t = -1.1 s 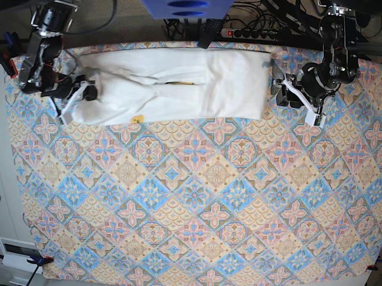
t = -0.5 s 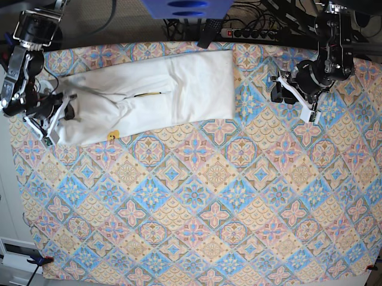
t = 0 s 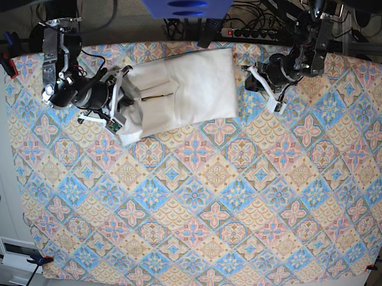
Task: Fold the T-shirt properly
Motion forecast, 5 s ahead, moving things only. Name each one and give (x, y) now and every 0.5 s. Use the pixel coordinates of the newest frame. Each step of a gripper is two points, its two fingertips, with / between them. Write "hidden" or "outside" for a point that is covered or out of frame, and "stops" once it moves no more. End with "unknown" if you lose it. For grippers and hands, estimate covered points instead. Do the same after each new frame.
white T-shirt: (179, 92) (177, 94) (175, 96) (173, 98) (174, 99) (177, 99) (177, 100) (174, 104) (167, 114) (165, 122) (163, 130)
robot's left gripper: (249, 85)/(247, 85) (217, 105)/(215, 105) (210, 112)/(208, 111) (234, 94)/(233, 93) (238, 88)/(237, 87) (231, 68)/(230, 67) (199, 61)/(198, 60) (199, 82)/(197, 82) (200, 124)/(198, 123) (176, 153)/(174, 153) (246, 146)/(244, 146)
robot's right gripper: (125, 96)/(123, 98) (162, 97)/(161, 99) (188, 103)/(183, 113) (167, 136)/(157, 147) (154, 100)/(150, 104) (177, 100)/(175, 106) (160, 137)/(157, 141) (144, 131)/(141, 135) (116, 102)/(114, 106) (100, 103)/(96, 107) (181, 111)/(178, 115)

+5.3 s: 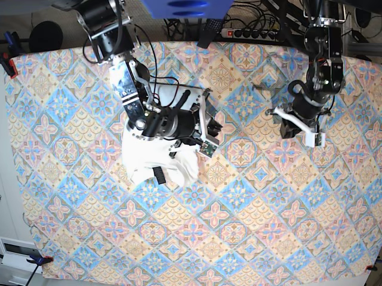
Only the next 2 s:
white T-shirt: (162, 135) (155, 139) (112, 155) stops
robot's left gripper: (280, 135)/(279, 135) (294, 131)/(292, 131) (292, 130)/(290, 131) (293, 106)/(291, 106) (310, 56)/(309, 56)
robot's right gripper: (211, 121)/(209, 125) (181, 115)/(179, 117) (135, 125)/(134, 127) (121, 114)/(119, 115) (62, 41)/(60, 42)

